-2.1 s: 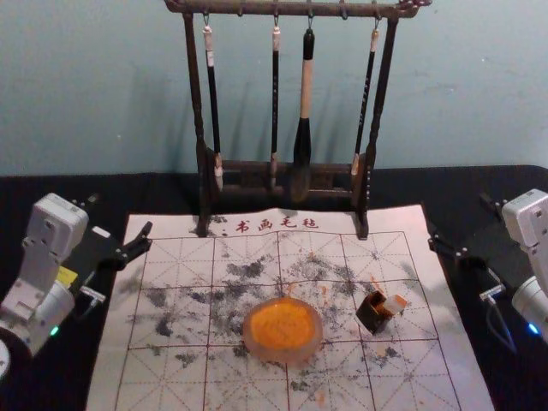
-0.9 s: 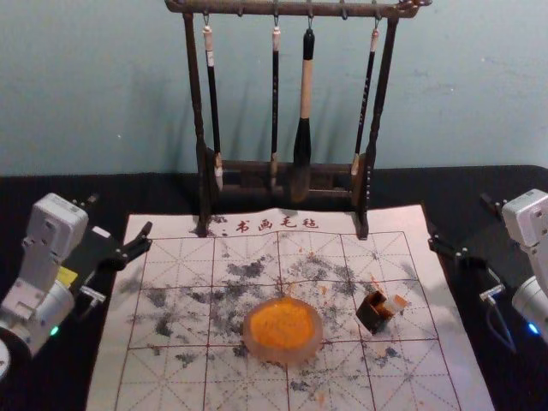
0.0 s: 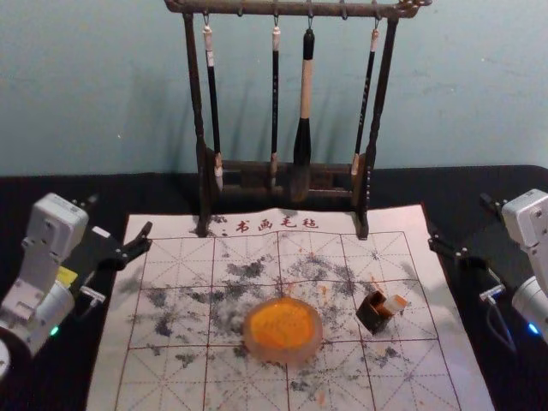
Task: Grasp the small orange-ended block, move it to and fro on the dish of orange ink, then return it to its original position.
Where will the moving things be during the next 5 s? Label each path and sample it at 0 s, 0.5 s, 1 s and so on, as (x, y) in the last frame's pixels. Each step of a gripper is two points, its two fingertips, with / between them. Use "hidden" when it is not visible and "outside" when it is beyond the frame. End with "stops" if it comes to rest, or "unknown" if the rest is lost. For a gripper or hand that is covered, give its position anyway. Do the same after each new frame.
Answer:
robot's right gripper: (431, 223)/(481, 196) (435, 216)/(486, 191) (429, 247)/(476, 215) (399, 309)/(436, 269) (388, 325)/(423, 287) (384, 320)/(419, 283) (381, 316)/(416, 280) (382, 315)/(416, 279) (382, 315)/(416, 279) (385, 309)/(411, 283) (395, 302)/(404, 292)

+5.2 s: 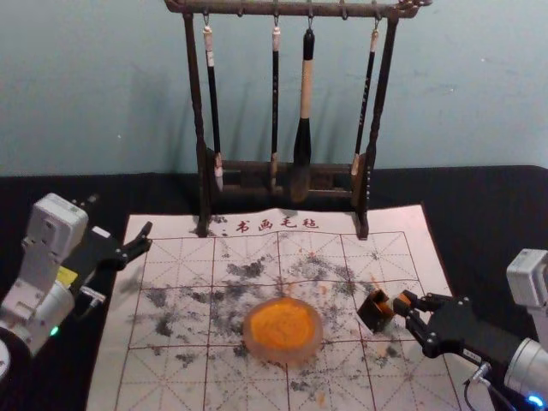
small orange-ended block: (393, 304) (393, 304) (393, 303) (391, 297) (396, 278) (385, 266) (349, 262) (318, 287) (302, 312) (295, 326) (287, 325)
robot's right gripper: (398, 300)/(403, 295) (399, 300)/(403, 295) (397, 300)/(402, 295) (397, 292)/(401, 287) (411, 274)/(416, 269) (394, 258)/(399, 252) (356, 254)/(359, 248) (314, 281)/(317, 274) (302, 305)/(304, 297) (296, 316)/(297, 309) (287, 318)/(288, 311)

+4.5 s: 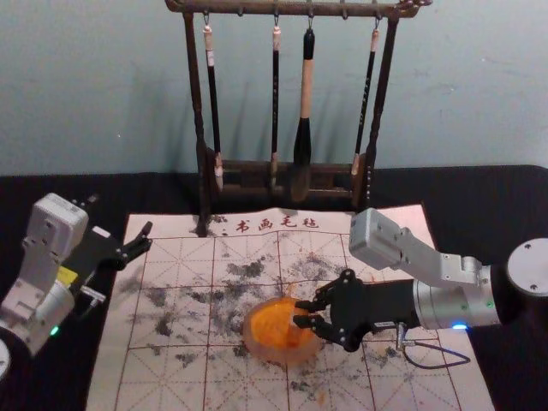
small orange-ended block: (295, 326) (287, 325) (280, 315) (291, 307) (290, 313) (290, 319) (297, 309) (310, 318) (297, 321) (296, 315) (299, 312)
robot's right gripper: (296, 316)/(297, 309) (287, 318)/(288, 311) (286, 308)/(287, 301) (296, 300)/(298, 293) (304, 318)/(304, 311) (293, 317)/(294, 310) (301, 301)/(302, 293) (313, 311)/(314, 303) (300, 319)/(300, 312) (294, 307)/(295, 300) (308, 300)/(308, 293)

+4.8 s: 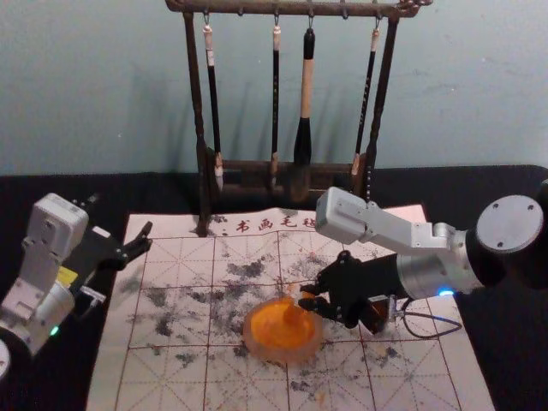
small orange-ended block: (298, 308) (300, 318) (302, 324) (302, 314) (310, 308) (338, 288) (370, 283) (395, 291) (393, 296) (392, 300) (389, 305)
robot's right gripper: (302, 300)/(303, 293) (313, 310)/(314, 303) (302, 319)/(303, 311) (305, 306)/(306, 298) (313, 302)/(313, 294) (341, 280)/(343, 272) (390, 272)/(393, 265) (402, 286)/(404, 279) (404, 292)/(406, 285) (399, 293)/(401, 286) (392, 300)/(394, 293)

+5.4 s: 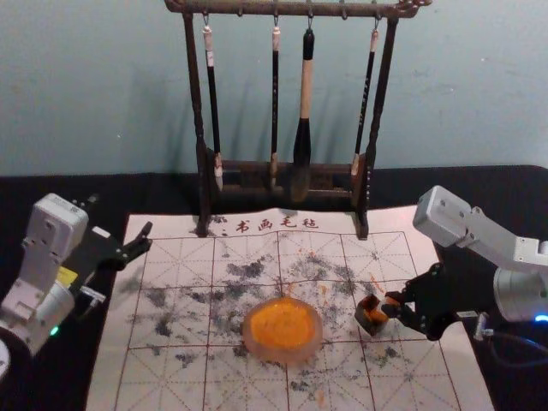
robot's right gripper: (385, 306)/(387, 299) (385, 306)/(387, 300) (386, 303)/(388, 296) (386, 302)/(388, 296) (382, 309)/(388, 289) (378, 321)/(391, 278) (377, 324)/(393, 273) (399, 248)/(432, 203) (448, 251)/(499, 220) (450, 268)/(501, 239) (449, 266)/(500, 237)

